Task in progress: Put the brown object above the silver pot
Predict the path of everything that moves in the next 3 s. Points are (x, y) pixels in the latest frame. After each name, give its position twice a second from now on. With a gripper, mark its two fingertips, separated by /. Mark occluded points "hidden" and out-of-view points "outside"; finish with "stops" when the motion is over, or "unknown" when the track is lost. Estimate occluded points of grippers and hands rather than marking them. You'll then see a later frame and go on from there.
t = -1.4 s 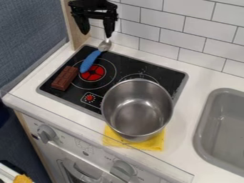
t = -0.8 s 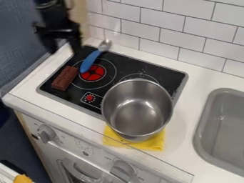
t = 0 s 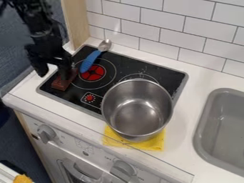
brown chocolate bar: (65, 78) (72, 71) (79, 65) (86, 58) (106, 62) (130, 69) (153, 75)
black robot gripper: (43, 76)/(65, 80) (54, 71)/(75, 75) (66, 67)/(84, 71) (77, 62)/(94, 66) (97, 65)/(115, 71) (120, 71)/(139, 78) (142, 76)/(163, 85)

